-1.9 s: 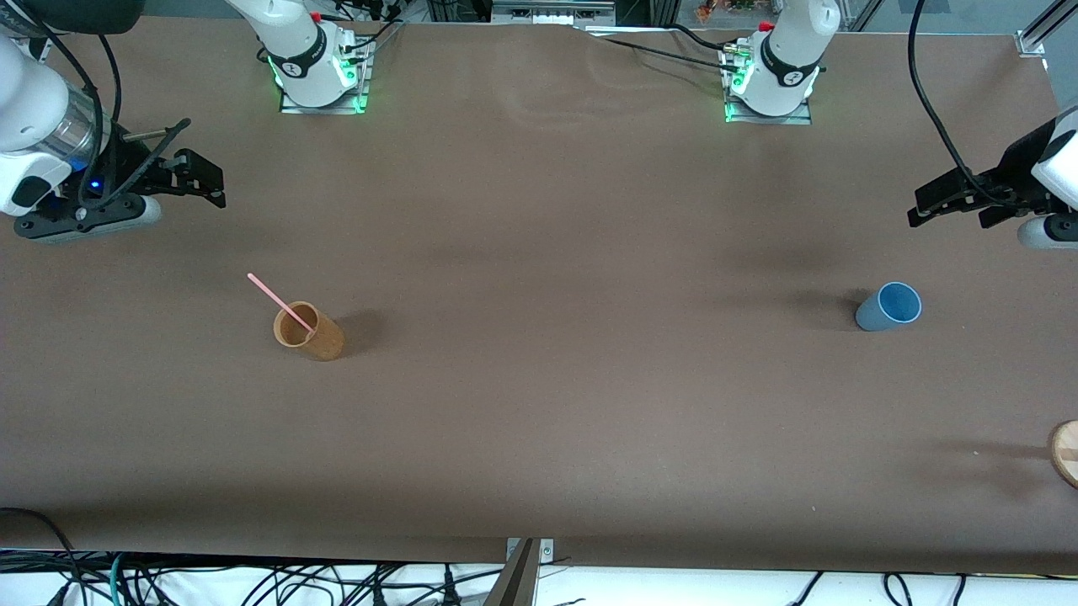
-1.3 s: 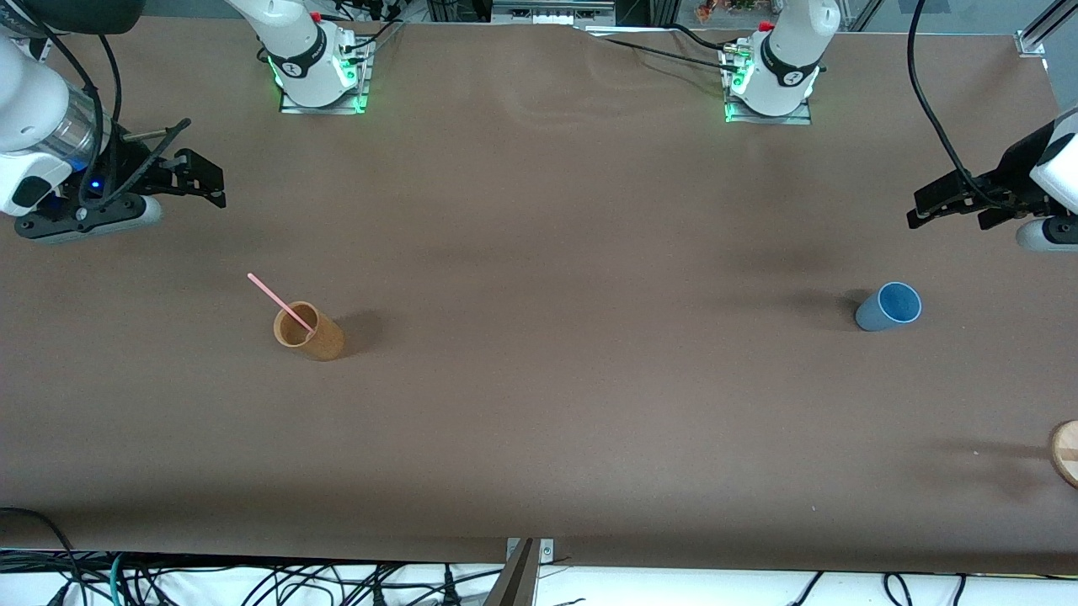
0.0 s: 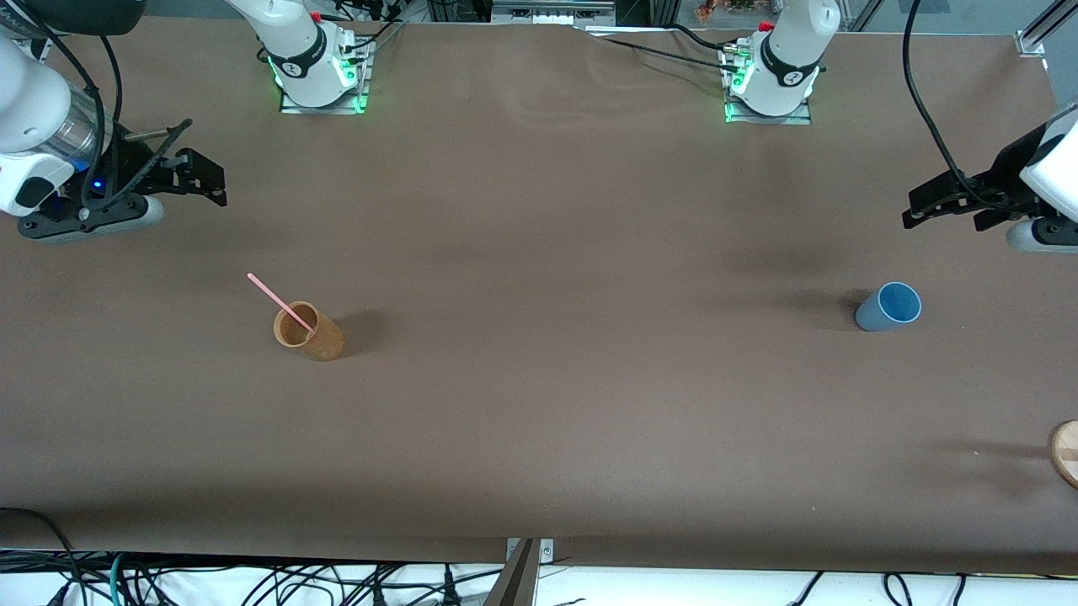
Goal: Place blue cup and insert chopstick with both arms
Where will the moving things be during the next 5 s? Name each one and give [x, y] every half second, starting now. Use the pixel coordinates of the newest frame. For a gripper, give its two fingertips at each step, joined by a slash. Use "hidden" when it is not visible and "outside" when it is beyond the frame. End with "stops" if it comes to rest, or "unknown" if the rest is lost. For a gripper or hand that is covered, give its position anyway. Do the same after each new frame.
blue cup: [888, 306] [888, 306] [888, 306] [888, 306] [888, 306] [888, 306] [888, 306] [888, 306] [888, 306] [883, 303] [808, 309]
pink chopstick: [288, 310] [288, 310] [288, 310] [288, 310] [288, 310] [288, 310] [288, 310] [288, 310] [288, 310] [288, 310] [259, 295]
robot's left gripper: [908, 221]/[973, 223] [900, 220]/[966, 223] [899, 222]/[964, 225] [876, 262]/[938, 264] [855, 309]/[909, 315] [847, 306]/[898, 314] [848, 300]/[897, 310] [842, 293]/[889, 303] [842, 292]/[876, 299] [858, 297]/[862, 298] [839, 306]/[842, 307]
robot's right gripper: [157, 215]/[222, 202] [158, 214]/[222, 201] [160, 214]/[224, 201] [160, 214]/[224, 201] [168, 215]/[230, 201] [236, 268]/[283, 236] [263, 320]/[299, 282] [271, 312]/[299, 280] [279, 301]/[286, 294] [278, 300]/[280, 298] [233, 276]/[235, 274]

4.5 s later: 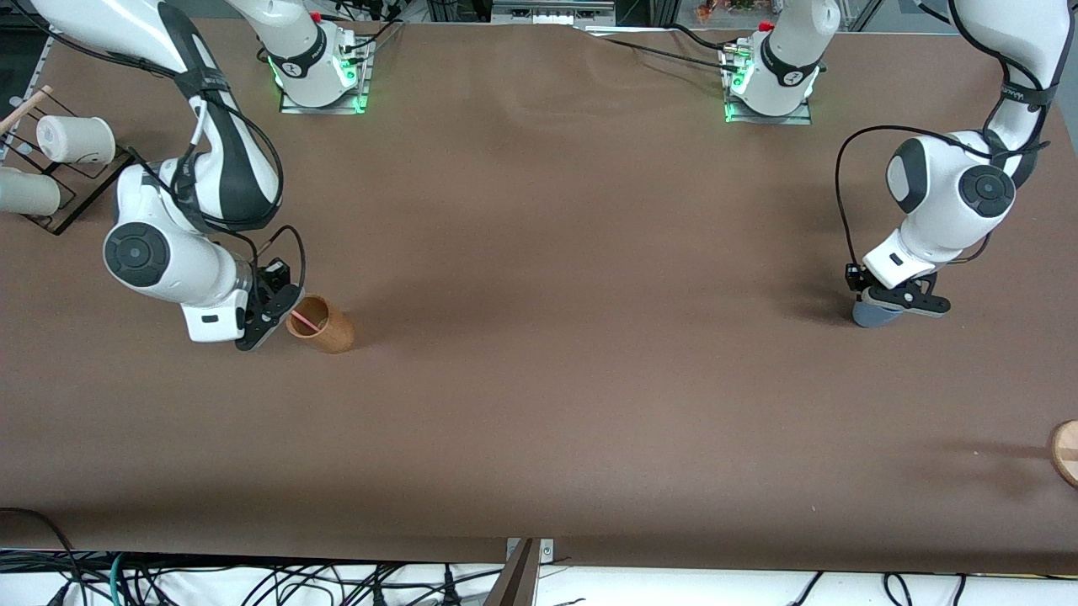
blue cup: [883, 303] [803, 310] hidden hidden [563, 296] stops
pink chopstick: [288, 310] [257, 294] [222, 281] [219, 288] [237, 287] [300, 277] [362, 267] [439, 256] [518, 247] [557, 246] [561, 261]
robot's left gripper: [859, 297]/[863, 298] [832, 307]/[835, 308] [651, 302]/[654, 301] [561, 303]/[563, 302] [543, 301]/[546, 300] [537, 308]/[551, 303] [559, 311]/[607, 298] [740, 297]/[803, 296] [924, 251]/[992, 250] [924, 211]/[991, 213] [909, 212]/[975, 216]
robot's right gripper: [277, 301]/[279, 299] [230, 274]/[232, 271] [186, 252]/[188, 249] [184, 257]/[188, 255] [204, 254]/[207, 252] [257, 248]/[260, 246] [321, 234]/[324, 233] [437, 213]/[440, 212] [546, 203]/[549, 203] [552, 209]/[555, 209] [547, 242]/[559, 241]

